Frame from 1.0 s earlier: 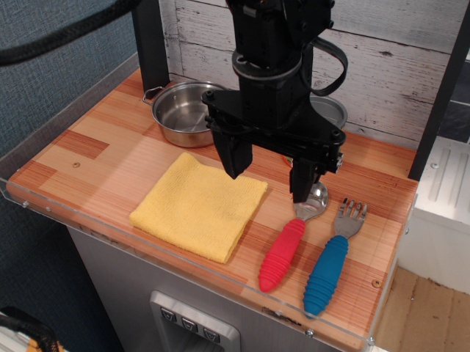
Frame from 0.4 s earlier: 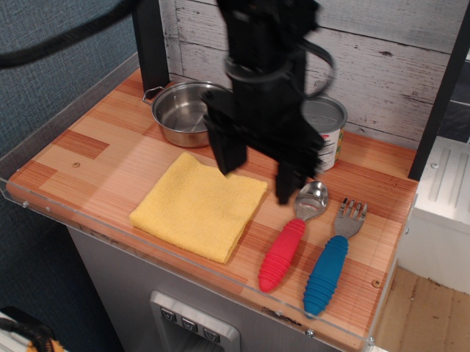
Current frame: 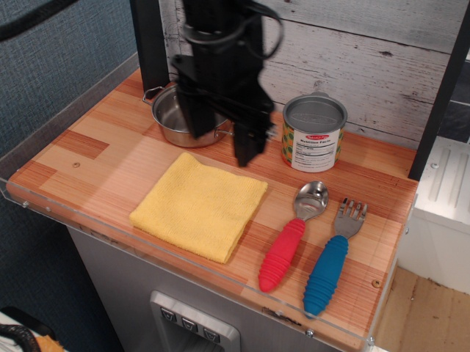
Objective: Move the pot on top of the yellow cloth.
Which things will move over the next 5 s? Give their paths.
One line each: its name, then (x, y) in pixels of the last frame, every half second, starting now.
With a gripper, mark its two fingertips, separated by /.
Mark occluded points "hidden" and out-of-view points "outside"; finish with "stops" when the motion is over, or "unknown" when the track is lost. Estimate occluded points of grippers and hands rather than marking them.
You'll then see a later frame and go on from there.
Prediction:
steel pot with two handles: (195, 114) (195, 114) (195, 114) (195, 114) (195, 114) (195, 114) (194, 114) (190, 113) (181, 111) (176, 95) (164, 109)
black robot gripper: (198, 137)/(243, 165) (189, 110)/(236, 127) (191, 92)/(242, 100) (207, 95)/(256, 98) (207, 105)/(255, 106) (209, 117)/(255, 119) (215, 124)/(246, 126) (221, 123)/(233, 126) (211, 117)/(222, 121) (208, 106)/(220, 111) (201, 120)/(213, 126)

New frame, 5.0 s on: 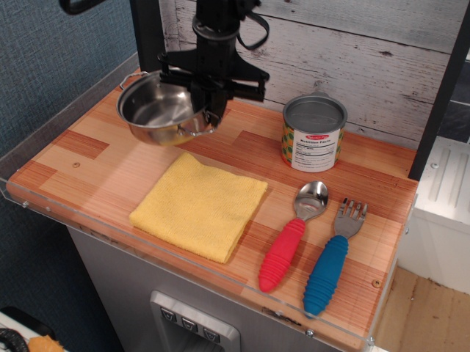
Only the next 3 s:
steel pot with two handles: (164, 109) (172, 132) (180, 156) (188, 179) (193, 192) (195, 195) (195, 195)
black robot gripper: (201, 120)/(213, 126) (209, 145)/(221, 151) (217, 170)/(229, 177) (225, 195)/(238, 202) (222, 206)/(244, 213) (205, 198)/(251, 206) (198, 177)/(256, 186)

